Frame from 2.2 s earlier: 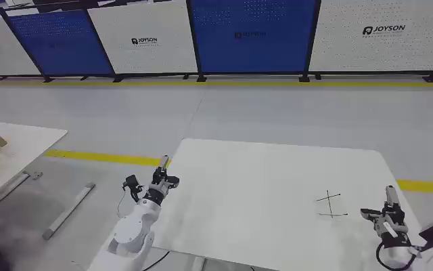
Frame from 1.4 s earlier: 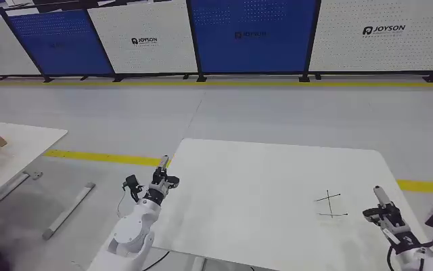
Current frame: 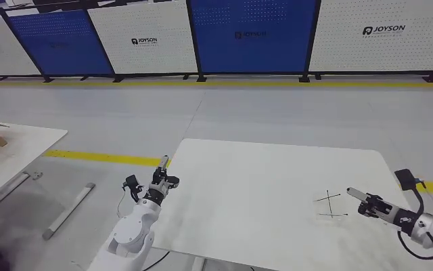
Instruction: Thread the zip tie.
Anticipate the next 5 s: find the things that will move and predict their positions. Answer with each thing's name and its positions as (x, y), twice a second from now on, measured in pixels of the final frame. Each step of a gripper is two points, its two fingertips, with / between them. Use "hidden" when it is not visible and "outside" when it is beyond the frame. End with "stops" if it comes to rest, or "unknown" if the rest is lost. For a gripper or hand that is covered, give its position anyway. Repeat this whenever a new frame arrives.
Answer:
robot's right gripper: (348, 189)/(360, 204) (346, 204)/(366, 211) (343, 204)/(364, 212) (342, 200)/(364, 216) (341, 201)/(363, 217) (340, 202)/(364, 221) (338, 204)/(365, 223) (330, 200)/(359, 219) (331, 201)/(359, 219) (336, 206)/(352, 218) (337, 208)/(351, 218)

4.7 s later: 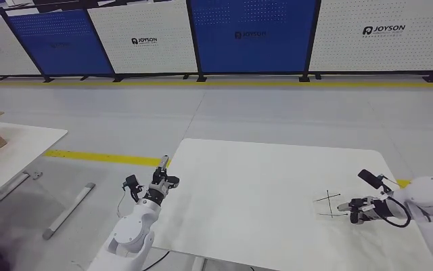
black zip tie: (334, 215) (334, 215) (332, 215) (334, 214) (326, 209) (315, 202) (308, 200) (293, 196) (282, 191) (276, 182) (265, 183)
robot's left gripper: (174, 177)/(166, 154) (174, 177)/(166, 154) (174, 177)/(166, 154) (174, 177)/(166, 154) (174, 177)/(166, 154) (174, 177)/(166, 154) (174, 177)/(166, 154) (174, 177)/(166, 154) (174, 177)/(166, 154) (179, 176)/(169, 150) (203, 188)/(204, 160)
robot's right gripper: (337, 207)/(351, 218) (338, 209)/(350, 217) (340, 211)/(346, 215) (345, 213)/(345, 213) (348, 205)/(349, 205) (342, 199)/(342, 199) (317, 198)/(317, 198) (308, 193)/(308, 193) (288, 186)/(288, 186) (286, 179)/(287, 179) (271, 182)/(271, 181)

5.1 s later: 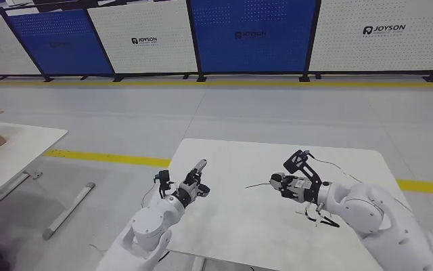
black zip tie: (262, 184) (263, 180) (261, 183) (261, 183) (258, 188) (258, 188) (258, 188) (255, 188) (245, 185) (243, 187) (245, 191)
robot's left gripper: (204, 187)/(205, 158) (216, 199)/(217, 169) (232, 201)/(231, 168) (236, 203)/(232, 167) (246, 207)/(240, 169) (252, 206)/(245, 167) (253, 192)/(252, 184) (253, 190)/(253, 190) (246, 182)/(246, 182) (241, 183)/(241, 182) (244, 187)/(244, 187)
robot's right gripper: (269, 182)/(270, 181) (268, 178)/(268, 178) (264, 182)/(265, 181) (263, 182)/(263, 182) (258, 187)/(259, 187) (258, 187)/(259, 187) (258, 187)/(259, 187) (258, 188)/(258, 188) (262, 205)/(285, 175) (267, 208)/(289, 187) (268, 203)/(281, 194)

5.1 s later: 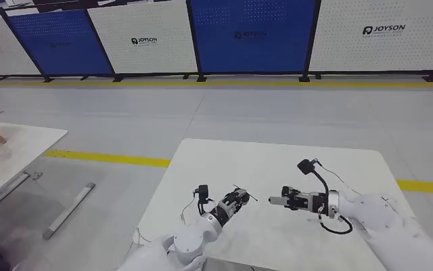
robot's left gripper: (245, 189)/(245, 189) (244, 185)/(244, 185) (246, 188)/(247, 188) (248, 189)/(248, 188) (251, 192)/(251, 192) (251, 190)/(251, 189) (251, 190)/(251, 189) (251, 189)/(251, 188) (251, 189)/(250, 188) (251, 198)/(249, 181) (247, 200)/(245, 175)
robot's right gripper: (270, 200)/(281, 195) (264, 203)/(274, 202) (267, 194)/(273, 200) (263, 198)/(269, 205) (263, 192)/(266, 201) (261, 195)/(263, 202) (259, 197)/(259, 198) (260, 199)/(260, 203) (259, 200)/(259, 201) (260, 200)/(260, 200) (259, 206)/(259, 206)

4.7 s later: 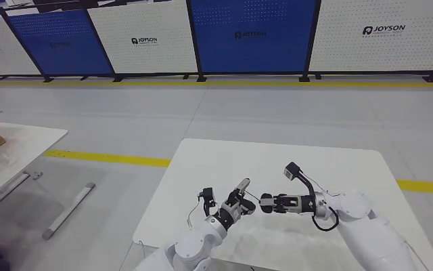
black zip tie: (252, 195) (252, 197) (252, 198) (253, 198) (253, 197) (253, 196) (248, 191) (244, 189) (235, 191) (230, 181) (224, 178)
robot's left gripper: (250, 202)/(247, 177) (247, 200)/(245, 176) (250, 201)/(249, 181) (253, 194)/(253, 190) (254, 195)/(254, 190) (254, 193)/(254, 193) (250, 189)/(250, 189) (242, 185)/(242, 184) (233, 187)/(233, 187) (230, 175)/(230, 175) (221, 172)/(221, 172)
robot's right gripper: (258, 202)/(258, 203) (259, 206)/(259, 206) (259, 206)/(259, 206) (259, 206)/(259, 206) (259, 206)/(259, 206) (258, 205)/(258, 206) (268, 198)/(267, 205) (284, 196)/(281, 206) stops

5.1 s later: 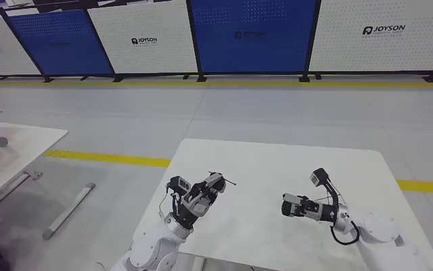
black zip tie: (223, 178) (222, 178) (225, 181) (229, 185) (231, 191) (233, 189) (231, 187) (225, 186) (227, 188) (231, 189) (234, 191)
robot's left gripper: (221, 172)/(221, 172) (220, 172)/(220, 172) (225, 173)/(225, 173) (231, 181)/(231, 181) (231, 186)/(231, 186) (233, 187)/(233, 187) (233, 184)/(233, 184) (224, 181)/(223, 180) (218, 171)/(218, 171) (226, 177)/(226, 176) (233, 186)/(233, 186)

